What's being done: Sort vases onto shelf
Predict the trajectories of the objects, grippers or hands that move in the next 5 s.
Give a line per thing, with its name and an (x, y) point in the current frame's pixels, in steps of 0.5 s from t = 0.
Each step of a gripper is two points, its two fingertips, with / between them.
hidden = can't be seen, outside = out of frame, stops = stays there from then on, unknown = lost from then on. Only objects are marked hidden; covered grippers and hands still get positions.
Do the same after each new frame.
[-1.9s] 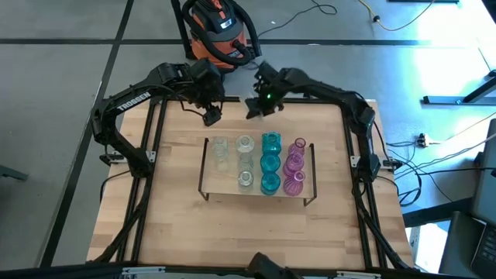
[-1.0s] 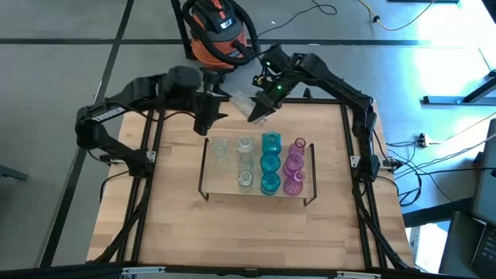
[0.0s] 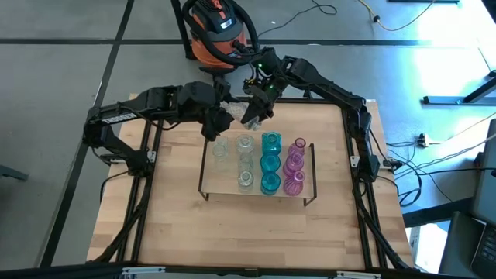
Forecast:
clear textured glass vase: (243, 115) (244, 115) (245, 118) (246, 120) (246, 122) (245, 121) (245, 121) (226, 127) (206, 132) (198, 150) (204, 173)
robot's left gripper: (241, 103)/(236, 119) (244, 103)/(239, 119) (247, 102)/(241, 120) (244, 99)/(238, 114) (241, 99)/(237, 113) (239, 100)/(236, 113) (239, 100)/(236, 112) (222, 107)/(222, 121) (201, 112)/(208, 124) (211, 150)/(218, 161) (217, 174)/(222, 186)
robot's right gripper: (243, 125)/(246, 129) (244, 126)/(247, 130) (245, 128)/(247, 133) (244, 131)/(246, 135) (242, 131)/(245, 134) (242, 131)/(244, 134) (239, 131)/(243, 136) (246, 129)/(246, 137) (242, 120)/(234, 124) (243, 105)/(236, 87) (226, 147)/(222, 125)

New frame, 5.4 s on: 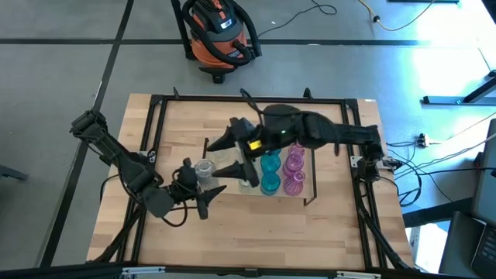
robot's left gripper: (221, 173)/(226, 186) (223, 172)/(228, 185) (223, 170)/(228, 183) (221, 164)/(228, 180) (204, 161)/(209, 176) (195, 159)/(200, 175) stops
robot's right gripper: (212, 172)/(208, 150) (200, 174)/(198, 155) (199, 172)/(198, 167) (203, 175)/(202, 170) (203, 169)/(203, 164) (207, 165)/(208, 160) (204, 174)/(205, 169) (210, 171)/(212, 166) (213, 171)/(216, 166) (211, 178)/(213, 173) (211, 176)/(214, 171)

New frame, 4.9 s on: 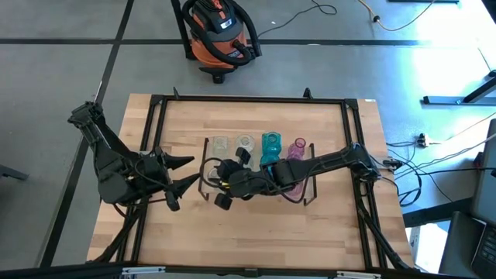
robot's left gripper: (195, 158)/(200, 173) (195, 158)/(200, 173) (195, 158)/(200, 173) (195, 158)/(200, 173) (195, 158)/(201, 173) (190, 146)/(196, 159) (193, 133)/(194, 148) (191, 99)/(188, 119) (178, 108)/(174, 123) (176, 122)/(172, 134) (200, 144)/(198, 153)
robot's right gripper: (211, 176)/(214, 171) (211, 176)/(214, 170) (208, 177)/(212, 169) (208, 178)/(213, 168) (205, 177)/(213, 160) (220, 153)/(230, 136) (253, 131)/(260, 110) (291, 102)/(294, 79) (325, 112)/(327, 99) (331, 124)/(330, 117) (312, 145)/(314, 138)

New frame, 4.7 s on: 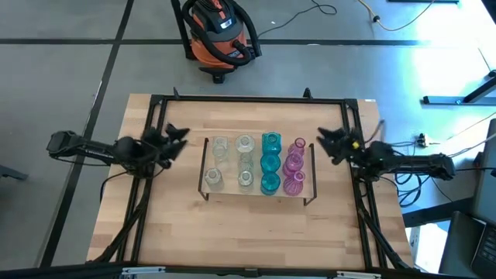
robot's left gripper: (189, 129)/(186, 140) (202, 150)/(200, 159) (203, 154)/(203, 162) (203, 161)/(204, 167) (198, 178)/(197, 188) stops
robot's right gripper: (318, 136)/(319, 128) (310, 149)/(313, 142) (320, 137)/(327, 133) (310, 160)/(317, 152) (311, 183)/(316, 174) stops

